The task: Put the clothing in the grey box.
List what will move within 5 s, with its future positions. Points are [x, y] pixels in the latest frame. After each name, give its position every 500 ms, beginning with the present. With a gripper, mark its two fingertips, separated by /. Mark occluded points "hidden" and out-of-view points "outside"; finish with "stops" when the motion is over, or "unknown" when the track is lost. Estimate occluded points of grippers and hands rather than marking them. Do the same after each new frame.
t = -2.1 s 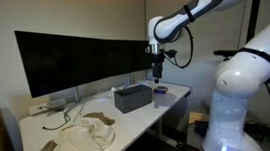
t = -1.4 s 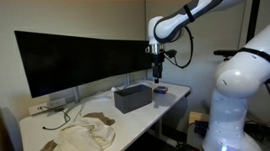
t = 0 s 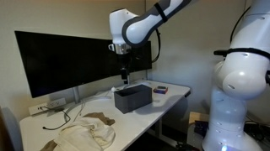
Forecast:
white garment: [84, 136] [84, 136] [84, 136] [84, 136] [85, 137] [86, 136] [88, 135] [87, 123] [93, 90] [100, 58] [113, 46]
gripper: [128, 75]/[127, 83] [110, 86]/[106, 94] [92, 107]/[87, 117] [80, 123]/[75, 136] [87, 130]/[87, 143] [88, 131]/[88, 138] [90, 123]/[90, 124] [87, 102]/[87, 103] [87, 68]/[87, 69] [100, 35]/[100, 36] [114, 22]/[114, 23]

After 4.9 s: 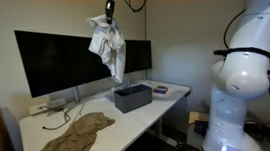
white garment: [109, 45] [122, 48] [130, 59] [138, 65] [138, 73] [137, 80] [141, 86] [141, 92] [136, 92] [131, 93] [132, 96]
gripper: [110, 23]/[110, 24] [122, 27]/[122, 28] [130, 40]/[130, 40] [138, 49]/[137, 50] [137, 58]/[137, 59] [136, 67]/[136, 67] [142, 77]/[143, 78] [142, 85]/[142, 86] [126, 78]/[127, 79] [132, 86]/[132, 87] [137, 93]/[137, 93]

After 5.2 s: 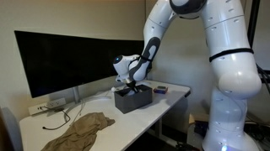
gripper: [136, 93]/[137, 94] [133, 86]/[136, 91] [125, 71]/[129, 78] [116, 69]/[121, 76] [100, 75]/[107, 83] [83, 89]/[91, 98] [75, 103]/[82, 113] [77, 119]/[84, 129] [82, 129]/[90, 139] [83, 133]/[90, 139] [89, 137]/[91, 139]

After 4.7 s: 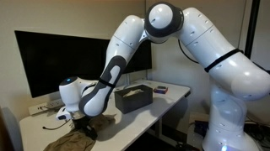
brown garment: [81, 135] [86, 135] [84, 129] [89, 93] [100, 62] [125, 62] [134, 74] [133, 82] [133, 88] [135, 91] [136, 93]
gripper: [84, 135]/[90, 140] [92, 135]/[93, 136] [89, 111]/[90, 112] [86, 72]/[87, 73] [103, 49]/[103, 50] [126, 51]/[126, 52] [137, 64]/[138, 64] [133, 71]/[133, 72] [135, 81]/[135, 81] [142, 90]/[142, 91] [146, 97]/[146, 97]

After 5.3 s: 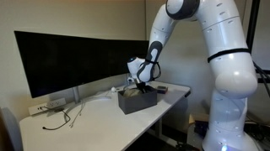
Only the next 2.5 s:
brown garment: [136, 94] [139, 93] [145, 92] stops
grey box: [137, 99] [140, 99] [146, 98] stops
gripper: [145, 96]/[146, 97] [150, 88]/[153, 91] [167, 82]/[174, 88] [181, 82]/[191, 87] [158, 63]/[168, 69] [143, 41]/[151, 50]

